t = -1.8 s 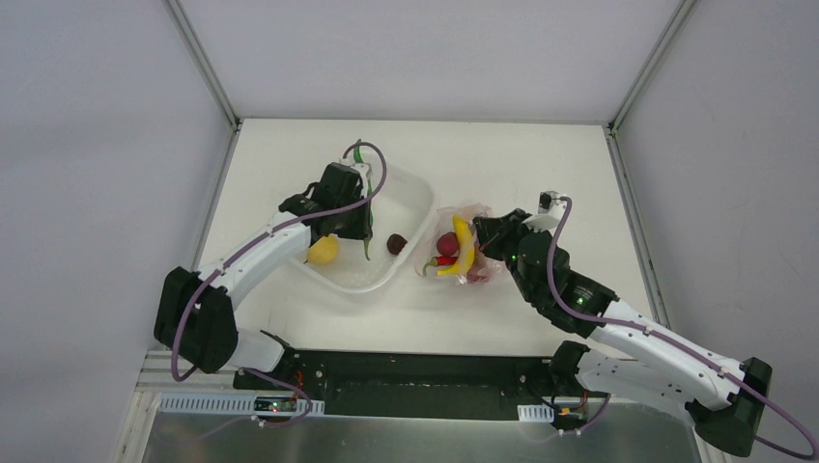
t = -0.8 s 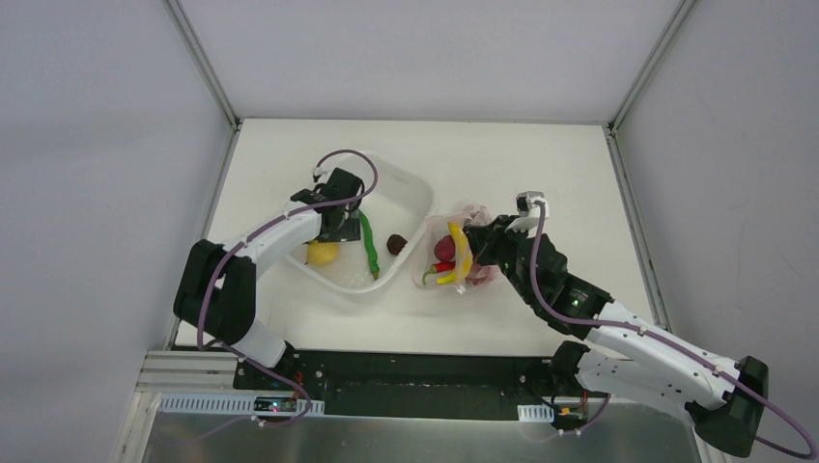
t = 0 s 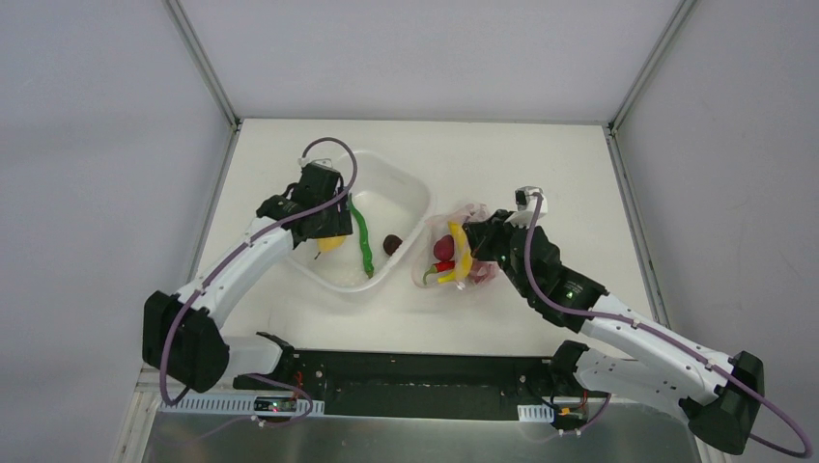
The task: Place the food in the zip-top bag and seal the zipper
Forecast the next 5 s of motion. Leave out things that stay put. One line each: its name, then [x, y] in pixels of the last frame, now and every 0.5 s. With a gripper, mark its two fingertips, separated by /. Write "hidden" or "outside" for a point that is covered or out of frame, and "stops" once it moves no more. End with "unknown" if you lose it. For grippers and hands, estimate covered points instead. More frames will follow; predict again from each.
long green chili pepper: [362, 237] [362, 237] [362, 237] [362, 237] [362, 237] [362, 237] [362, 237] [362, 237] [364, 237] [360, 220] [355, 211]
yellow pear: [331, 238] [378, 230] [429, 229] [449, 231] [454, 238] [453, 247] [450, 252] [447, 255] stops
yellow banana: [461, 253] [461, 256] [461, 255] [464, 245] [468, 238] [471, 238] [471, 240] [469, 242] stops
purple-red sweet potato: [444, 248] [443, 250] hidden hidden hidden [458, 238] [456, 240] stops
robot's left gripper: [320, 231]/[345, 228] [366, 218]/[388, 219] [432, 232]/[447, 235] [441, 223]/[459, 225] [445, 213]/[476, 223] [410, 223]/[441, 241] [327, 236]/[364, 242] [338, 257]/[370, 259] [357, 265]/[381, 266] [359, 253]/[363, 253] [352, 242]/[356, 242]
robot's right gripper: [465, 224]/[465, 224] [458, 230]/[458, 230] [453, 222]/[453, 222] [471, 209]/[471, 209] [480, 205]/[480, 205] [484, 206]/[484, 206] [476, 203]/[476, 203] [469, 213]/[469, 213] [465, 215]/[465, 215] stops

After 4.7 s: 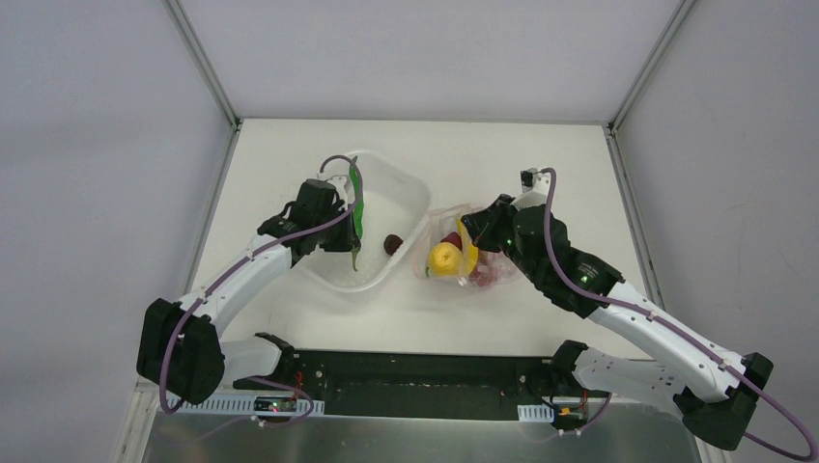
long green chili pepper: [357, 211] [355, 213] [357, 239] stops
small dark red fruit: [392, 244] [392, 244] [392, 244] [393, 244] [396, 240] [401, 233] [407, 228] stops
robot's left gripper: [356, 244]/[359, 244] [351, 245]/[358, 245] [347, 246]/[368, 247] [372, 252]/[392, 256] [388, 250]/[398, 251] [387, 236]/[394, 237] [376, 221]/[391, 223] [384, 232]/[404, 234] [389, 232]/[391, 232] [384, 218]/[401, 221] [391, 234]/[410, 236]
robot's right gripper: [464, 216]/[464, 216] [464, 218]/[464, 218] [465, 218]/[465, 218] [471, 224]/[471, 224] [481, 219]/[481, 219] [480, 219]/[480, 219] [477, 219]/[477, 219] stops

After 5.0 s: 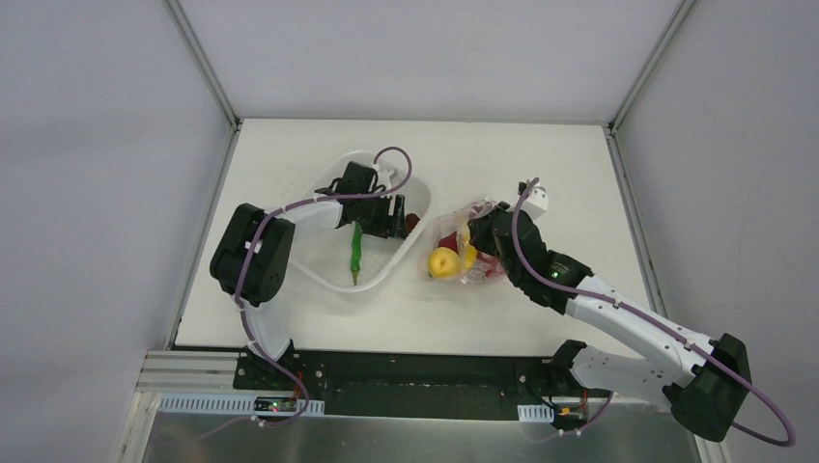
robot's left gripper: [390, 235]/[409, 238] [403, 235]/[404, 235] [381, 217]/[397, 220] [338, 257]/[368, 259] [342, 278]/[362, 282] [365, 270]/[365, 270] [357, 236]/[376, 238] [351, 244]/[365, 244] [359, 242]/[360, 242] [352, 230]/[370, 229] [359, 237]/[362, 237]

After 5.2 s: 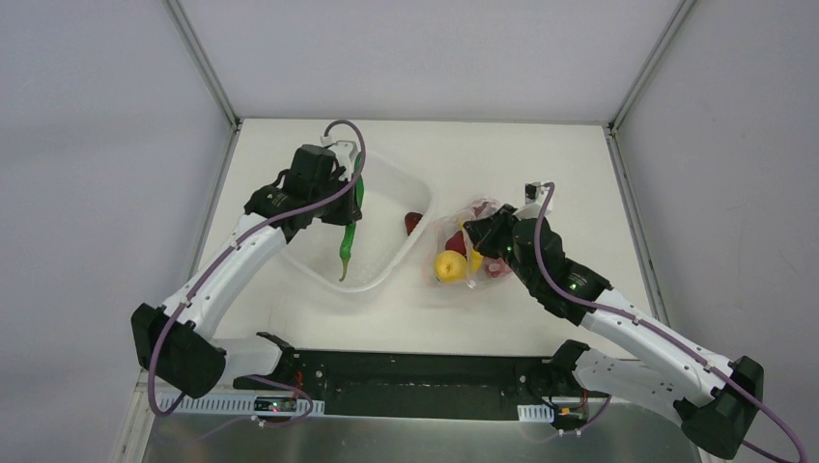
long green chili pepper: [354, 215] [373, 244] [401, 263] [431, 271] [443, 262] [433, 271] [404, 294] [385, 315] [385, 315] [386, 314] [394, 304]
small dark red fruit: [412, 223] [412, 223] hidden hidden hidden hidden hidden [406, 221] [396, 219] stops
white plastic tub: [356, 221] [356, 221] [356, 221] [356, 221] [356, 221] [356, 221] [353, 220] [347, 217] [336, 209] stops
robot's left gripper: [356, 215]/[360, 215] [382, 241]/[384, 242] [404, 302]/[406, 302] [441, 265]/[444, 265] [449, 257]/[455, 258] [437, 260]/[456, 264] [423, 262]/[442, 269] [390, 272]/[412, 286] [364, 303]/[386, 321] [375, 312]/[388, 325] [393, 313]/[395, 315]

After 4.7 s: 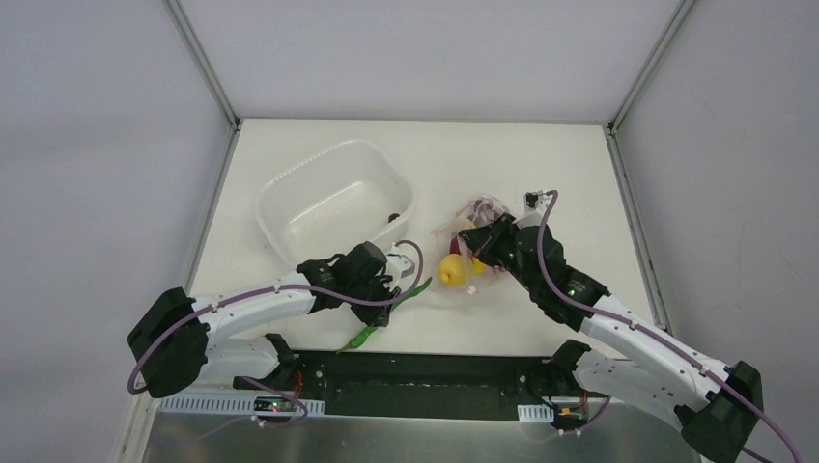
long green chili pepper: [386, 313] [401, 294] [413, 300] [431, 286] [437, 275] [450, 272] [452, 277] [452, 279] [453, 278] [454, 276] [464, 265]
robot's left gripper: [384, 319]/[387, 323] [400, 304]/[402, 306] [414, 311]/[416, 313] [437, 290]/[440, 290] [441, 277]/[445, 277] [446, 268]/[454, 269] [438, 272]/[451, 274] [424, 282]/[444, 289] [429, 317]/[447, 323] [448, 316]/[451, 317] [448, 307]/[451, 308]
robot's right gripper: [461, 232]/[461, 232] [462, 232]/[462, 232] [462, 230]/[462, 230] [458, 234]/[458, 234] [459, 239]/[459, 239] [453, 247]/[453, 247] stops

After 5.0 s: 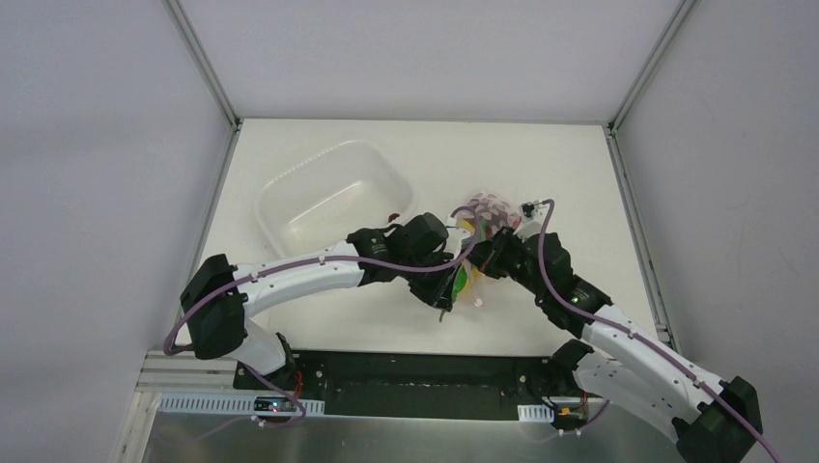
long green chili pepper: [465, 265] [468, 251] [474, 240] [477, 232] [479, 230] hidden [479, 257] [474, 265] stops
clear zip-top bag with pink dots: [481, 247] [481, 251] [479, 249] [480, 241] [480, 238] [482, 241] [482, 248] [474, 263] stops
white plastic tub: [335, 208] [335, 208] [335, 208] [335, 208] [335, 208] [335, 208] [335, 208] [335, 208] [335, 208] [342, 214] [353, 222]
purple-red sweet potato: hidden hidden hidden hidden hidden [475, 248] [469, 253] [460, 268] stops
robot's left gripper: [448, 305]/[451, 307] [454, 284]/[457, 285] [463, 272]/[466, 272] [470, 260]/[473, 261] [464, 254]/[479, 256] [457, 256]/[478, 265] [421, 233]/[453, 253] [429, 229]/[454, 250] [342, 193]/[379, 203] [323, 235]/[358, 237] [352, 239]/[387, 241]
robot's right gripper: [461, 249]/[461, 249] [462, 251]/[462, 251] [462, 242]/[462, 242] [466, 234]/[466, 234] [470, 234]/[470, 234] [478, 224]/[478, 224] [478, 226]/[478, 226] [471, 234]/[471, 234] [483, 219]/[483, 219] stops

